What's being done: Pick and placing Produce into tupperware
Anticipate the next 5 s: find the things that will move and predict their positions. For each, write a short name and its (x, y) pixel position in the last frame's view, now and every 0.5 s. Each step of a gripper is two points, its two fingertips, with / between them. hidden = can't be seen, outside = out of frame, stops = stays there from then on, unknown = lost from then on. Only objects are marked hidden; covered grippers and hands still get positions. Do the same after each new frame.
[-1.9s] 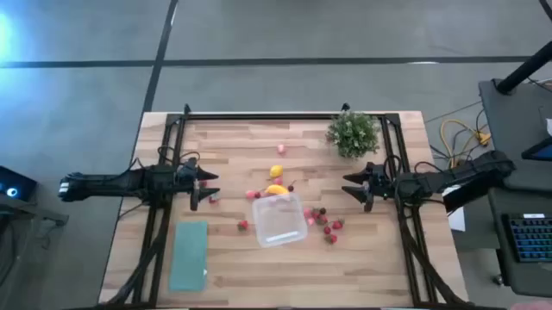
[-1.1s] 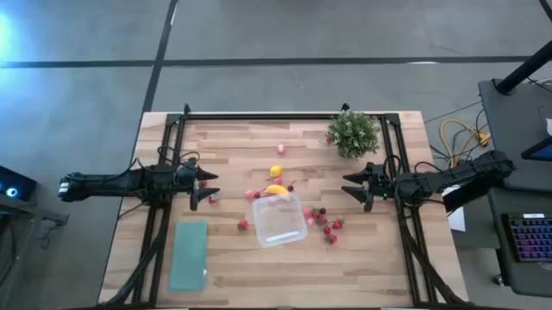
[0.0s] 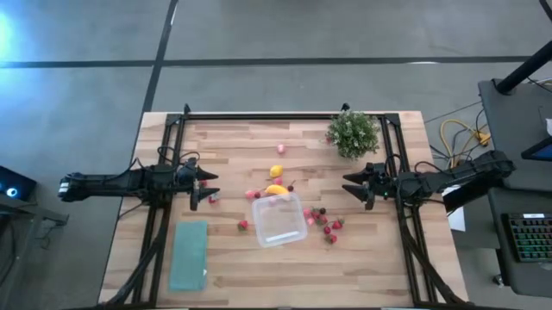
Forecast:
robot's right gripper: (341, 186)/(342, 177) (346, 171)/(345, 169) (348, 164)/(348, 163) (348, 164)/(348, 163) (348, 163)/(348, 163) (349, 192)/(353, 185) (355, 203)/(356, 190) (346, 219)/(344, 206) (338, 227)/(336, 213) (333, 229)/(333, 216) (336, 226)/(337, 219)

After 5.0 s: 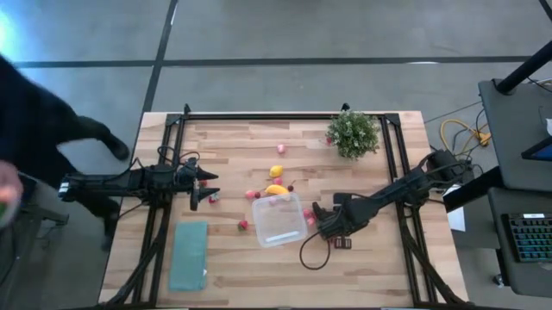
red strawberry: hidden hidden hidden (286, 228) (272, 233) stops
robot's right gripper: (336, 226)/(337, 219) (327, 223)/(327, 214) (296, 225)/(296, 216) (293, 228)/(295, 213) (314, 236)/(313, 219) (328, 259)/(331, 243) (322, 252)/(331, 239) (319, 248)/(328, 235) (335, 238)/(348, 231) (328, 244)/(339, 237) (321, 242)/(332, 234)

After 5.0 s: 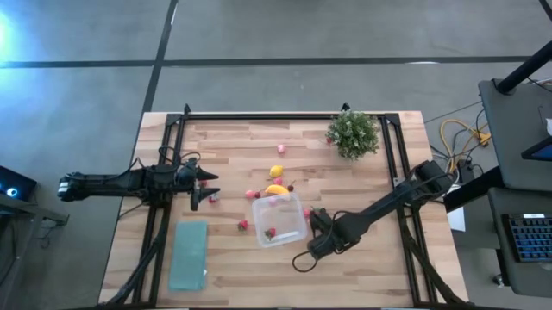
robot's right gripper: (321, 242)/(332, 234) (322, 239)/(330, 233) (323, 242)/(328, 238) (287, 237)/(291, 232) (279, 226)/(286, 220) (279, 222)/(290, 211) (285, 233)/(298, 224) (301, 227)/(312, 215) (302, 209)/(311, 197) (301, 201)/(311, 190) (317, 199)/(328, 189)

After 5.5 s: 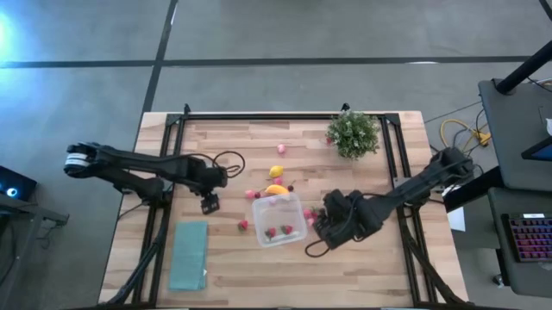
robot's left gripper: (211, 188)/(215, 200) (211, 192)/(218, 202) (214, 197)/(222, 205) (216, 199)/(221, 204) (249, 188)/(252, 193) (271, 217)/(273, 223) (274, 215)/(278, 228) (268, 189)/(271, 204) (264, 184)/(268, 200) stops
robot's right gripper: (320, 213)/(332, 204) (320, 211)/(332, 202) (321, 210)/(333, 201) (321, 210)/(333, 202) (321, 211)/(333, 202) (322, 212)/(333, 203) (328, 216)/(338, 206) (340, 231)/(346, 218) (336, 237)/(341, 223) (323, 237)/(328, 224) (325, 237)/(329, 227)

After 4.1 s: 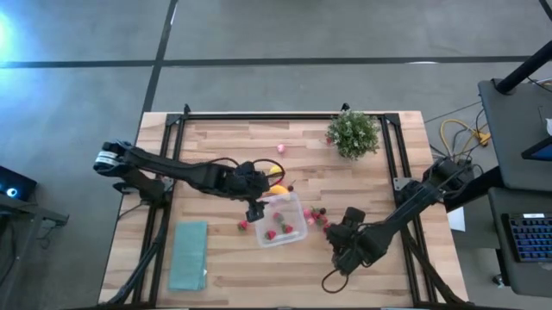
small red berry: (326, 228) hidden hidden hidden hidden hidden hidden (279, 230) (279, 229) stops
robot's left gripper: (264, 186)/(268, 201) (263, 188)/(267, 203) (263, 188)/(266, 203) (263, 188)/(266, 203) (262, 188)/(266, 203) (253, 201)/(256, 216) (236, 209)/(242, 224) (234, 216)/(245, 226) (236, 219)/(246, 229) (241, 220)/(247, 227) (245, 220)/(250, 225)
robot's right gripper: (333, 238)/(338, 224) (323, 237)/(328, 224) (325, 236)/(329, 227) (324, 233)/(327, 228) (315, 237)/(318, 233) (290, 234)/(292, 228) (284, 230)/(290, 217) (298, 207)/(311, 194) (306, 198)/(321, 188) stops

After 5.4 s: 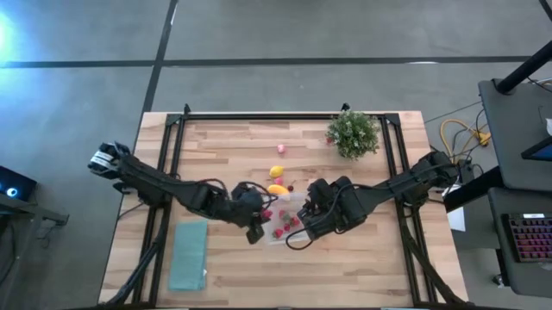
robot's left gripper: (267, 209)/(270, 216) (275, 212)/(279, 224) (214, 173)/(224, 184) (203, 171)/(214, 179) stops
robot's right gripper: (307, 198)/(321, 188) (307, 199)/(321, 188) (310, 198)/(324, 188) (336, 210)/(347, 196) (329, 232)/(337, 218) (319, 227)/(327, 215) (321, 228)/(328, 215) (321, 223)/(328, 213) (322, 221)/(327, 214) (317, 225)/(321, 220) (318, 220)/(321, 215)

